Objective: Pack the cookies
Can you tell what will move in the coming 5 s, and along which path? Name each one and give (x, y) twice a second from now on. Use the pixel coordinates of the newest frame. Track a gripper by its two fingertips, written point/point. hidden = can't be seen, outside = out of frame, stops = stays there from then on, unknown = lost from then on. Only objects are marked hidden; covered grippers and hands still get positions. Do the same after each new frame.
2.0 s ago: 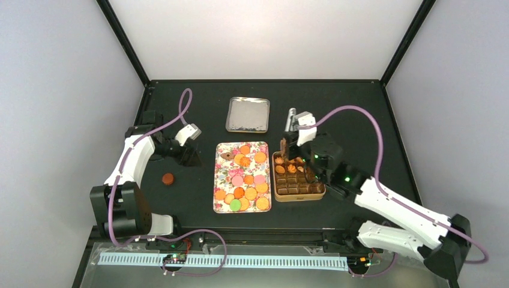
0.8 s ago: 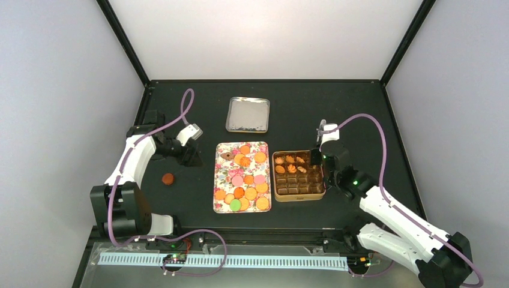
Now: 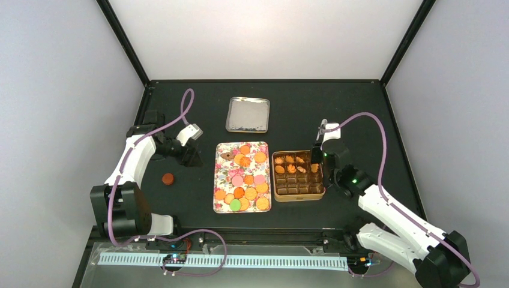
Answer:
metal tongs with white handle: (320, 146) (320, 145) (319, 144) (320, 140) (321, 141) (321, 140) (320, 137) (294, 141) (257, 147) (239, 151) (243, 154)
right gripper: (314, 149)/(321, 150) (314, 148)/(321, 149) (312, 147)/(320, 148) (315, 144)/(322, 145) (316, 145)/(323, 147) (316, 145)/(323, 147) (315, 143)/(322, 145) (289, 147)/(296, 147) (253, 155)/(260, 152) (235, 160)/(242, 156) (240, 165)/(246, 161)

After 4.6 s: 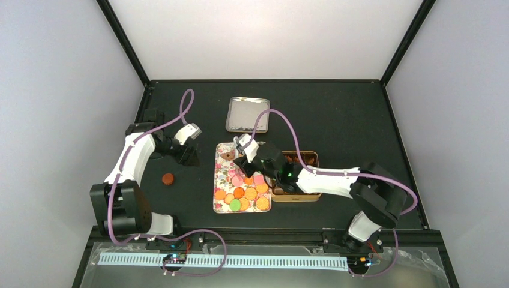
metal tongs with white handle: (240, 152) (243, 155) (245, 156) (245, 155) (243, 169) (238, 195) (235, 211) (235, 211) (239, 210) (247, 206) (253, 203)
left gripper: (196, 166)/(200, 162) (196, 166)/(200, 162) (196, 166)/(200, 162) (206, 166)/(209, 161) (215, 167)/(218, 152) (217, 178)/(221, 167) (214, 182)/(219, 177) (208, 176)/(212, 172) (206, 177)/(211, 173) (213, 188)/(220, 184) (221, 198)/(229, 193)
right gripper: (235, 162)/(243, 158) (241, 166)/(247, 162) (245, 169)/(251, 164) (246, 167)/(252, 163) (256, 168)/(246, 148) (254, 174)/(252, 158) (245, 184)/(251, 176) (233, 196)/(241, 194) (236, 194)/(244, 194) (251, 183)/(258, 178) (268, 175)/(272, 166)

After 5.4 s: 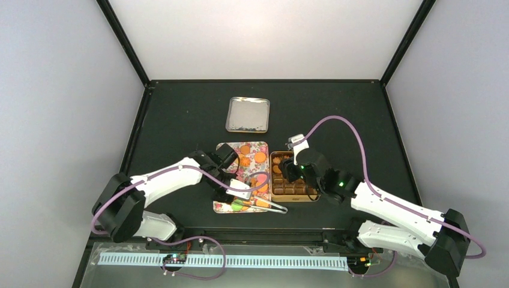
metal tongs with white handle: (253, 203) (254, 198) (260, 166) (266, 134) (269, 116) (269, 113) (265, 113) (260, 122) (252, 145) (239, 159) (232, 162)
left gripper: (226, 204)/(234, 195) (231, 201)/(235, 195) (236, 174)/(238, 168) (241, 146)/(242, 141) (244, 132)/(244, 126) (245, 130)/(245, 125) (244, 131)/(245, 126) (242, 138)/(243, 131) (230, 143)/(231, 134) (220, 141)/(222, 136) (217, 143)/(218, 139)
right gripper: (282, 171)/(284, 162) (282, 171)/(284, 161) (276, 164)/(284, 152) (271, 157)/(285, 143) (264, 141)/(282, 129) (261, 121)/(278, 113) (257, 116)/(270, 110) (254, 124)/(264, 118) (248, 147)/(256, 142) (234, 160)/(242, 158) (226, 164)/(234, 161)

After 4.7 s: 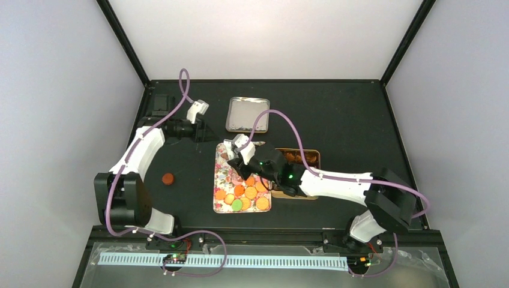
metal tongs with white handle: (233, 161) (231, 163) (232, 164) (235, 163) (247, 154) (263, 152) (276, 162) stops
pink round cookie: (237, 179) (237, 179) (237, 179) (237, 178) (246, 167) (259, 163) (272, 173) (273, 173) (275, 175) (277, 175) (279, 174)
right gripper: (228, 162)/(236, 160) (224, 165)/(232, 162) (225, 166)/(233, 163) (228, 166)/(236, 163) (241, 156)/(249, 155) (258, 152)/(266, 153) (272, 161)/(279, 162) (273, 161)/(280, 163) stops

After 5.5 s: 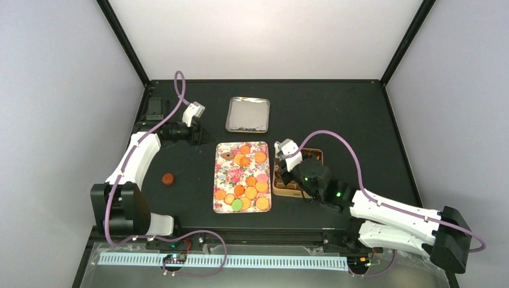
metal tongs with white handle: (279, 161) (283, 155) (286, 152) (286, 155) (283, 151) (269, 147) (252, 145) (241, 144) (239, 144) (242, 146) (245, 144)
left gripper: (215, 142)/(216, 139) (215, 142)/(216, 139) (215, 142)/(216, 139) (215, 142)/(215, 139) (214, 142)/(215, 138) (213, 140)/(214, 137) (195, 140)/(198, 135) (182, 142)/(187, 135) (191, 150)/(196, 144) (195, 150)/(199, 144) (196, 149)/(200, 143)
right gripper: (277, 162)/(284, 162) (280, 156)/(287, 157) (283, 152)/(290, 154) (283, 155)/(290, 156) (279, 151)/(286, 153) (265, 148)/(273, 150) (248, 146)/(255, 146) (236, 144)/(244, 142) (235, 145)/(243, 142) (238, 148)/(245, 146) (241, 145)/(248, 143)

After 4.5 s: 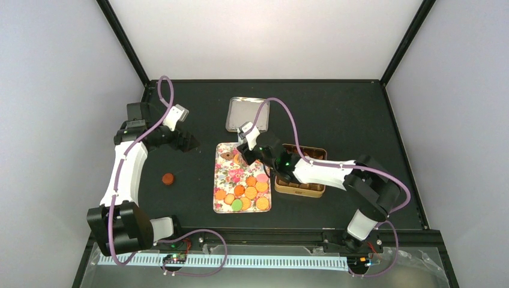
metal tongs with white handle: (242, 146) (245, 144) (269, 144) (294, 150) (297, 152) (295, 153) (294, 154) (277, 156) (260, 158) (244, 160) (246, 163)
orange round cookie: (245, 162) (247, 160) (266, 159) (290, 165) (296, 170) (295, 171) (294, 172) hidden hidden hidden hidden
right gripper: (238, 148)/(245, 146) (241, 145)/(248, 143) (265, 144)/(273, 145) (290, 150)/(298, 150) (293, 154)/(300, 153) (292, 154)/(299, 154) (291, 154)/(298, 154) (273, 159)/(281, 157) (255, 163)/(262, 160) (238, 168)/(245, 164) (240, 169)/(247, 165)

